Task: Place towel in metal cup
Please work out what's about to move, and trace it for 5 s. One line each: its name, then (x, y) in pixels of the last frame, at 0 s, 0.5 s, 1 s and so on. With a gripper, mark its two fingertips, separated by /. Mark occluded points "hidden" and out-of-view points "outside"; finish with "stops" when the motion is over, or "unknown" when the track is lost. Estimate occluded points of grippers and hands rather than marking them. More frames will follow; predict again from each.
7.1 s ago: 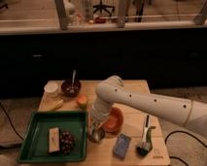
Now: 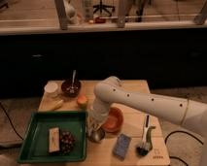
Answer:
blue-grey towel: (91, 130) (91, 130) (91, 130) (91, 130) (91, 130) (93, 131) (95, 131) (96, 132) (97, 133) stops
robot's right gripper: (95, 133)/(87, 128) (96, 133)/(86, 128) (96, 133)/(87, 128) (96, 133)/(87, 128) (96, 133)/(87, 128) (94, 132)/(92, 131) (95, 133)/(93, 132) (102, 137)/(88, 129) (107, 139)/(84, 126) stops

